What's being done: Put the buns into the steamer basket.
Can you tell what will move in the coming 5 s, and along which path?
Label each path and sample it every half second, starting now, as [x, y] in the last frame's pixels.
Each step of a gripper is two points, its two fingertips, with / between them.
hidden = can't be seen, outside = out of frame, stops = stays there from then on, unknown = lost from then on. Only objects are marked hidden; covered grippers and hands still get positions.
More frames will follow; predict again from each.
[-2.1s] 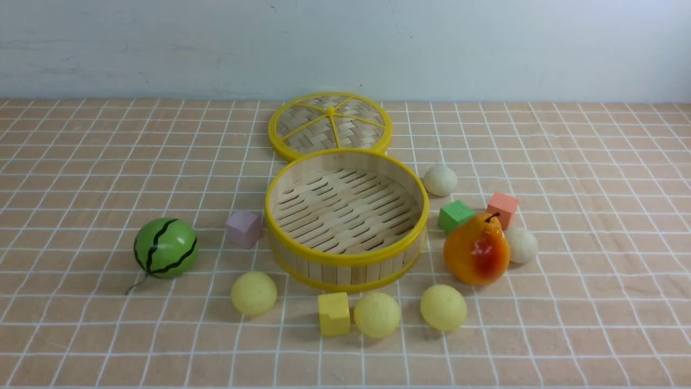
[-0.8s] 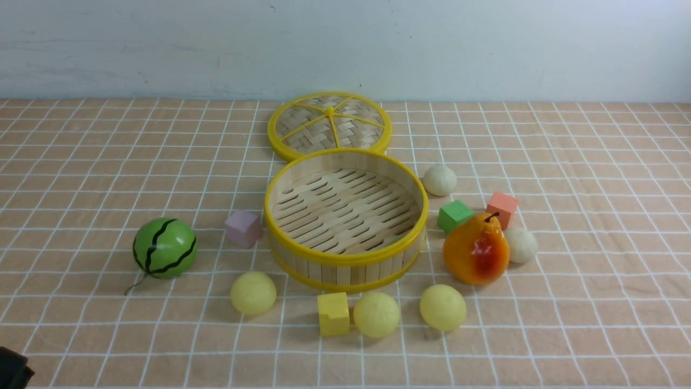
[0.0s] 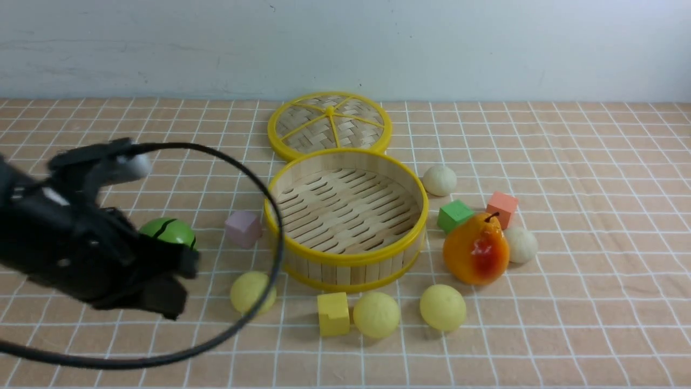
yellow bun: [254, 293] [254, 293] [254, 294] [251, 296] [278, 263] [324, 214] [323, 220] [323, 220] hidden [323, 220] [323, 220]
yellow bun: [377, 314] [377, 314] [377, 314] [377, 314] [377, 314] [377, 314] [377, 314] [377, 315] [376, 318] [379, 307] [376, 281]
robot's left gripper: [169, 305]/[169, 305] [252, 266]/[258, 268] [253, 269]/[276, 278] [262, 285]/[266, 287] [297, 211]/[297, 211] [317, 207]/[330, 212] [341, 226]/[365, 238] [385, 288]/[402, 301] [378, 297]/[395, 312] [386, 291]/[386, 291] [387, 179]/[387, 179]

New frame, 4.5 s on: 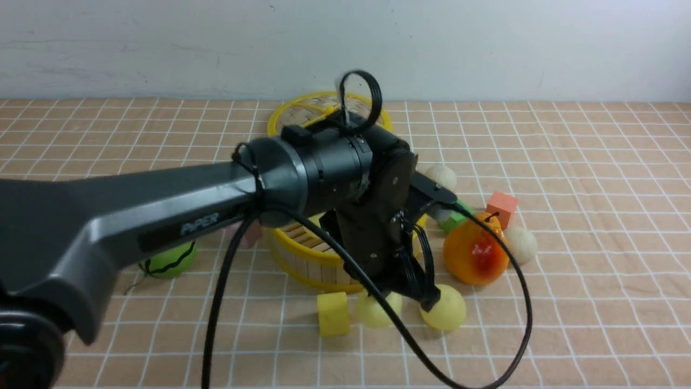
yellow bun: [379, 307] [376, 281] [373, 254] [370, 228] stops
yellow bun: [443, 307] [443, 307] [443, 307] [443, 307] [443, 307] [443, 307] [443, 307] [443, 307] [443, 307] [443, 307] [438, 286]
robot's left gripper: [386, 291]/[386, 291] [387, 179]/[387, 179] [358, 193]/[391, 207] [276, 95]/[276, 95] [89, 335]/[89, 335] outside outside stops
robot's right gripper: outside outside outside outside outside outside outside [542, 330]/[544, 329] [443, 291]/[459, 288] [429, 290]/[453, 286] [441, 287]/[443, 287]

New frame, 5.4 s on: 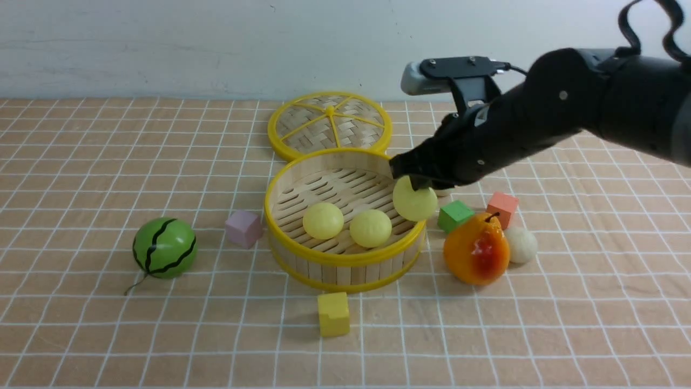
yellow bun: [415, 198] [391, 188] stops
white bun: [519, 245] [519, 245] [519, 245] [519, 245] [520, 245] [520, 246] [522, 241] [466, 190] [342, 173] [298, 192] [294, 200]
robot's right gripper: [415, 182]/[417, 182] [389, 171]/[390, 170] [388, 177]/[401, 174] [483, 170]/[514, 161] [526, 217]/[547, 217] [507, 223]/[528, 224] [512, 234]/[522, 234] [509, 159]/[510, 159] [346, 155]/[347, 155] [298, 180]/[301, 179] [287, 170]/[322, 160]

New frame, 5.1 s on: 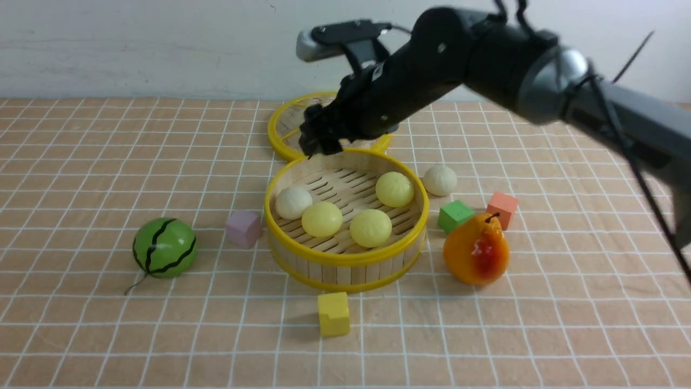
white bun: [439, 179] [439, 179] [439, 179] [439, 179] [432, 167] [419, 146] [406, 125] [352, 173] [348, 190] stops
robot's right gripper: [308, 146]/[346, 132] [507, 144]/[527, 141] [430, 158]/[452, 157] [437, 159]/[460, 157] [434, 166]/[454, 164] [442, 169]/[445, 169] [405, 111]/[407, 111] [345, 163]/[353, 163] [351, 139]/[385, 135] [475, 100]/[475, 100] [597, 204]/[601, 203]

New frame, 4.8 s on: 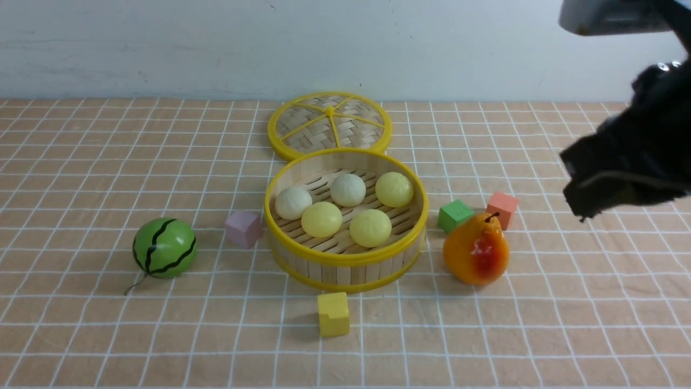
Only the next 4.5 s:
robot's right gripper: [567, 195]/[570, 194] [641, 200]/[648, 199] outside outside outside stops

